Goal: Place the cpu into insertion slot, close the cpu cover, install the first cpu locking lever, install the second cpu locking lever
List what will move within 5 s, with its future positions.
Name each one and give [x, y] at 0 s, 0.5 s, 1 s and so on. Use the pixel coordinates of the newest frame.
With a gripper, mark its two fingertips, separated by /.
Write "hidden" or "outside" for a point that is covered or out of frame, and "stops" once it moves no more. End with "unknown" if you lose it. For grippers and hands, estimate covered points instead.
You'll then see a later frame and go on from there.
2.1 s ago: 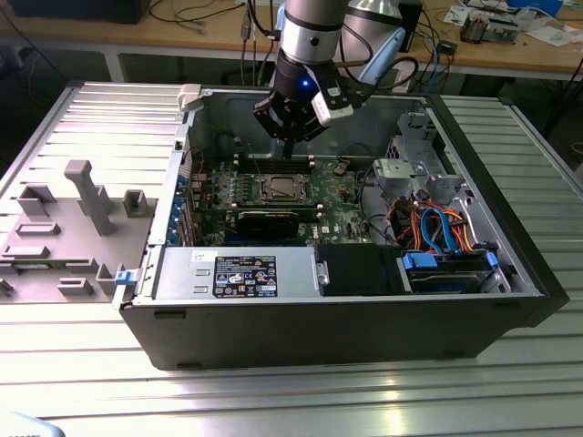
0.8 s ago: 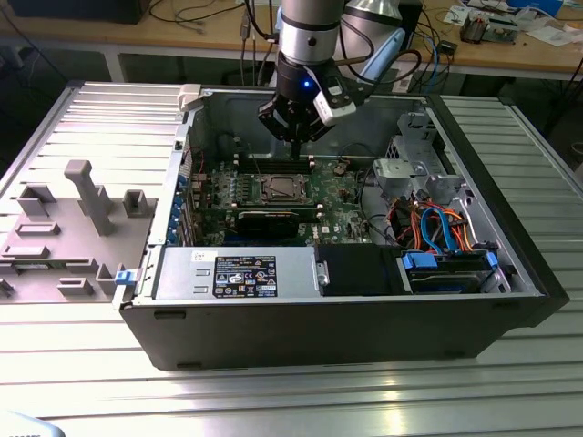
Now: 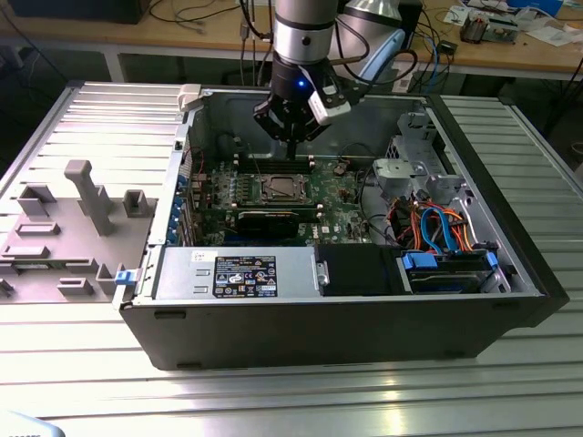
gripper: [290, 159]/[290, 159] [289, 156]/[288, 156] [286, 154]/[286, 154] [282, 152]/[282, 152] [276, 150]/[275, 150] [266, 149]/[266, 149] [262, 147]/[261, 147] [256, 145]/[256, 145] [245, 144]/[245, 144] stops

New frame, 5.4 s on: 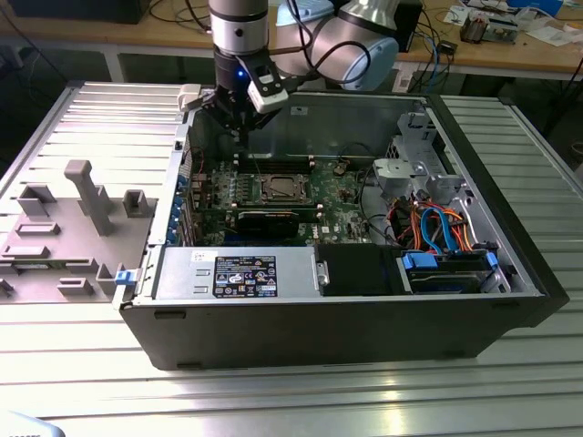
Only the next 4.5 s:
gripper: [245, 147]/[245, 147] [247, 147]/[247, 147] [248, 147]/[248, 147] [251, 148]/[250, 148] [252, 148]/[252, 148] [253, 148]/[253, 148] stops

